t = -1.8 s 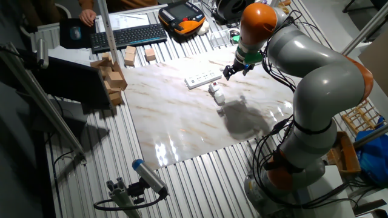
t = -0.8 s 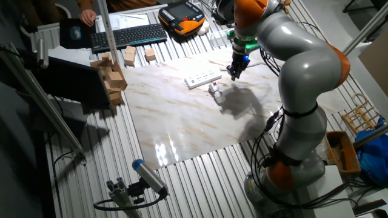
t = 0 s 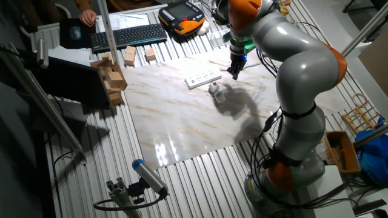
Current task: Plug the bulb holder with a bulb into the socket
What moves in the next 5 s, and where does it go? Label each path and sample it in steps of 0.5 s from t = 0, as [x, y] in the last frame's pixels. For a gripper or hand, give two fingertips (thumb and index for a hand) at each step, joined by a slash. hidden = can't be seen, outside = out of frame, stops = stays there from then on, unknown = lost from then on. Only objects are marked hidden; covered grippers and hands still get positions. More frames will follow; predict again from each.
gripper: [234, 79]/[234, 79] [234, 79]/[234, 79] [234, 79]/[234, 79] [231, 80]/[233, 79] [219, 81]/[226, 77] [214, 81]/[221, 77] [209, 85]/[219, 80] stops

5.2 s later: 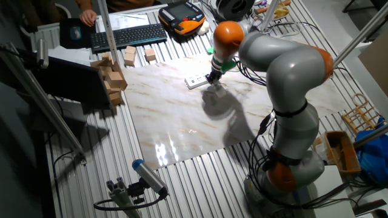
white bulb holder with bulb: [218, 88] [218, 86] [216, 84] [216, 84] [216, 83] [215, 81] [215, 79] stops
gripper: [210, 83]/[216, 80] [209, 80]/[215, 77] [208, 79]/[215, 76] [209, 79]/[215, 76] [208, 79]/[215, 76] [208, 76]/[214, 74] [206, 73]/[213, 71] stops

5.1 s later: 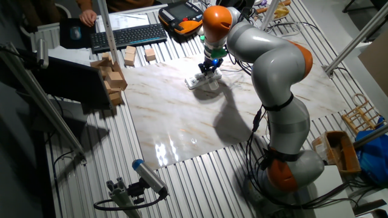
human hand: [96, 18]/[93, 25] [96, 18]/[93, 25] [96, 18]/[93, 25] [96, 18]/[93, 25] [96, 18]/[93, 25] [96, 18]/[93, 25] [96, 18]/[93, 25] [96, 18]/[93, 25] [96, 18]/[93, 24] [104, 17]/[102, 23] [134, 17]/[134, 22]
gripper: [205, 75]/[211, 73] [204, 76]/[210, 74] [203, 76]/[210, 74] [203, 76]/[210, 74] [203, 76]/[210, 74] [203, 76]/[210, 74] [203, 76]/[210, 74] [203, 74]/[213, 71] [208, 72]/[213, 70] [212, 70]/[212, 70] [212, 71]/[212, 71]

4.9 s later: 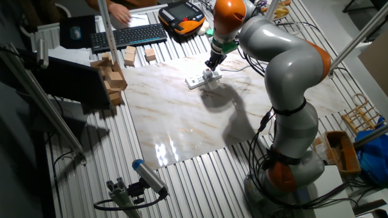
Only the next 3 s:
human hand: [130, 16]/[130, 21] [149, 22]/[151, 27] [149, 21]/[151, 28] [149, 20]/[152, 26] [150, 18]/[153, 25] [147, 16]/[149, 23] [136, 15]/[136, 20]

